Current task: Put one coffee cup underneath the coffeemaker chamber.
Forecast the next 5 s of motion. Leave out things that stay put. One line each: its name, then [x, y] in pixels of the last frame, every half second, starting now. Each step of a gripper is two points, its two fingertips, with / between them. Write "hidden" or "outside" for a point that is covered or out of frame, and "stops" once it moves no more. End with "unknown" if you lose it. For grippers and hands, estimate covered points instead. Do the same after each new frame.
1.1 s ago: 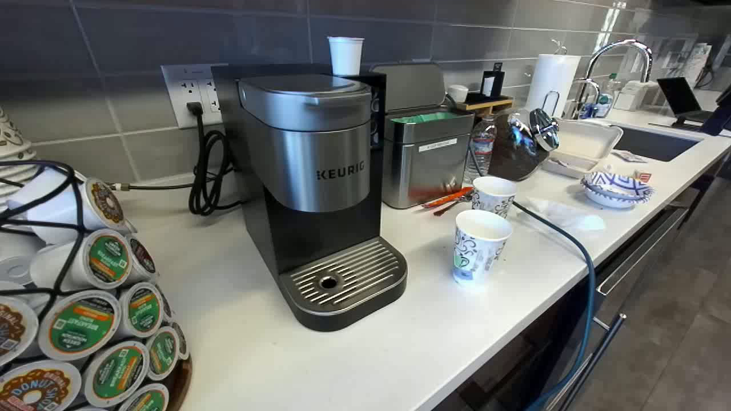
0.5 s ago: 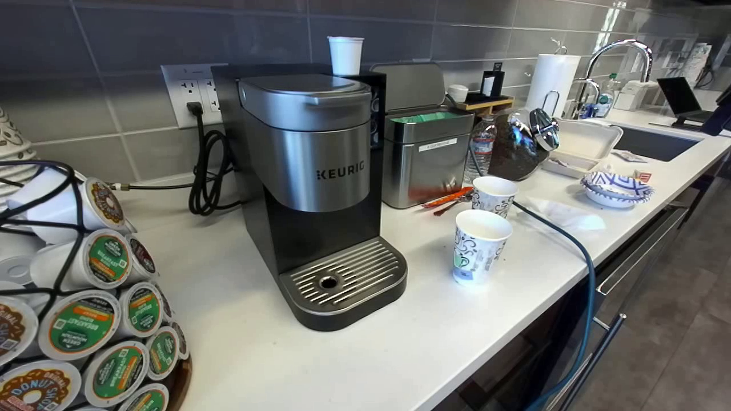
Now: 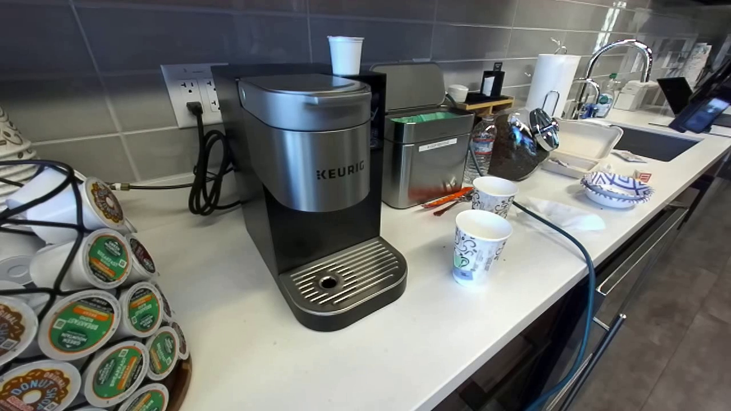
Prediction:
patterned white paper coffee cup: [480, 247] [480, 247] [480, 247] [480, 247] [480, 247] [480, 247] [478, 246] [470, 246] [450, 241] [423, 229] [407, 222]
gripper: [674, 131]/[686, 132] [596, 191]/[583, 201] [591, 198]/[573, 206] [563, 214]/[523, 210] [545, 212]/[503, 208] [530, 227]/[492, 225] [506, 233]/[494, 232] [494, 225]/[492, 225] [469, 214]/[467, 214] [437, 197]/[436, 197] [428, 201]/[426, 201]

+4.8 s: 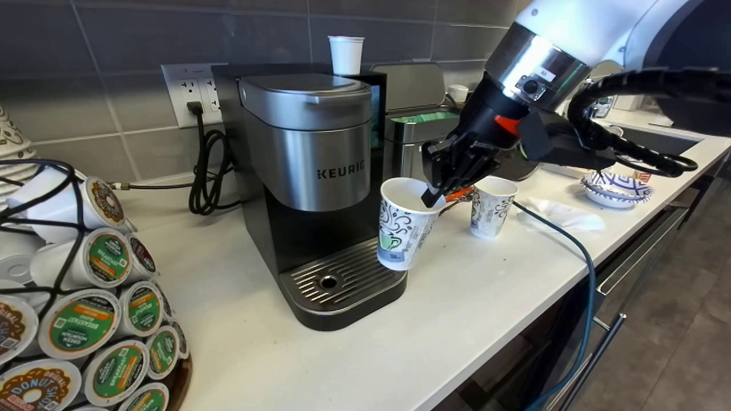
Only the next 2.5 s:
patterned white paper coffee cup: [407, 223] [406, 221] [395, 231] [378, 232] [365, 234] [361, 236]
gripper: [429, 202]/[427, 202] [429, 200]/[428, 200] [417, 211]/[416, 211] [397, 216]/[395, 216] [392, 211]/[386, 211] [405, 206]/[373, 203]

